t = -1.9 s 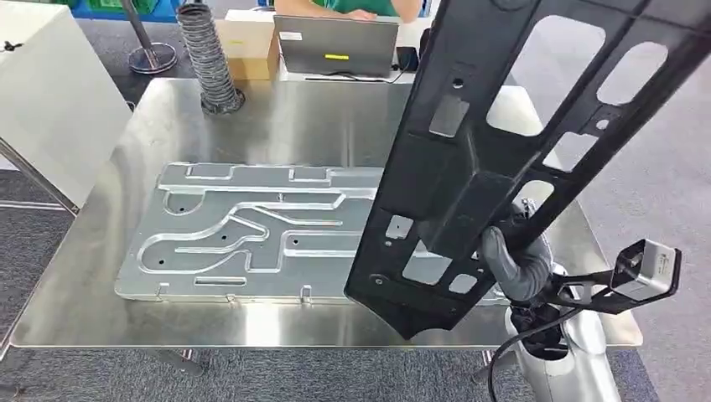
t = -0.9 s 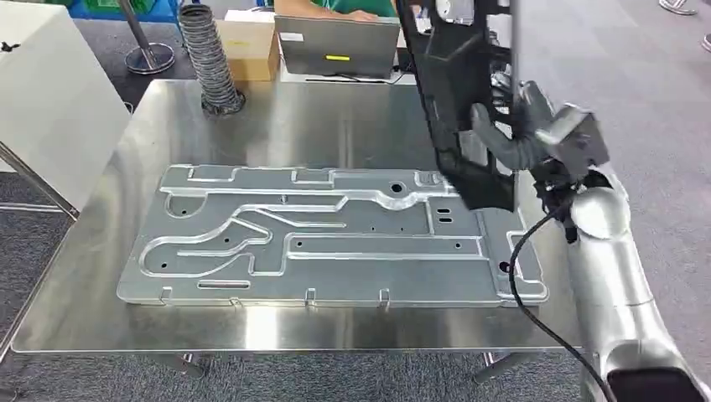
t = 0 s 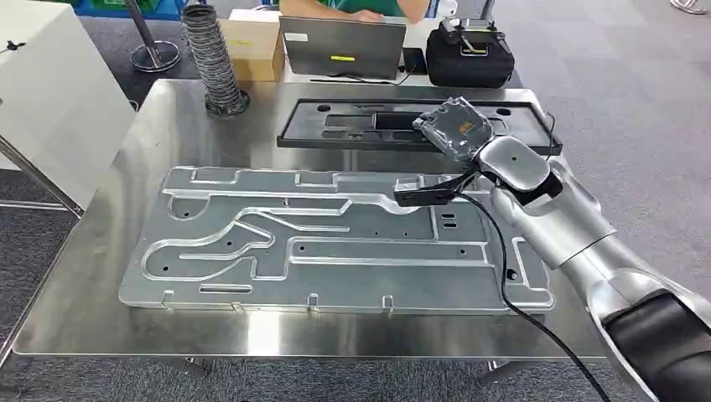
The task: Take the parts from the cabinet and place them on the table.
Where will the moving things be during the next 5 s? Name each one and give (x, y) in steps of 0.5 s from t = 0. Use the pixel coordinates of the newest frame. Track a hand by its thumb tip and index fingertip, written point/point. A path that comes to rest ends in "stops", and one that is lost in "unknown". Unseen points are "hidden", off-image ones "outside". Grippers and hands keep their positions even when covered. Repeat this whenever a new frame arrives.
black panel with cutouts: (420, 126) (402, 153) (384, 180) (366, 208) (376, 207) (371, 207) (375, 205) (371, 202) (378, 193) (368, 177) (369, 154)
right robot hand: (428, 142)/(414, 123) (408, 159)/(396, 126) (388, 175)/(378, 128) (369, 192)/(360, 131) (366, 190)/(358, 129) (371, 189)/(364, 129) (374, 190)/(369, 131) (378, 187)/(373, 128) (374, 188)/(369, 129) (376, 185)/(372, 126) (378, 184)/(374, 125)

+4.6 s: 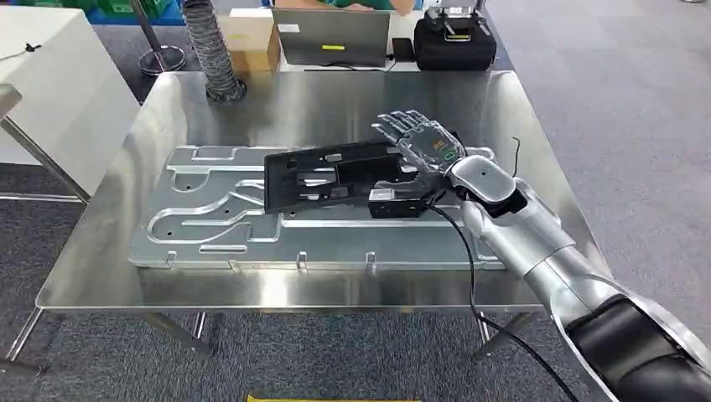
black panel with cutouts: (364, 173) (370, 150) (375, 126) (380, 102) (379, 85) (376, 68) (367, 52) (363, 37) (358, 25) (352, 18) (354, 15)
right robot hand: (377, 184)/(373, 126) (378, 184)/(374, 125) (379, 184)/(376, 124) (380, 183)/(377, 123) (404, 209)/(398, 152) (423, 230)/(416, 175) outside outside outside outside outside

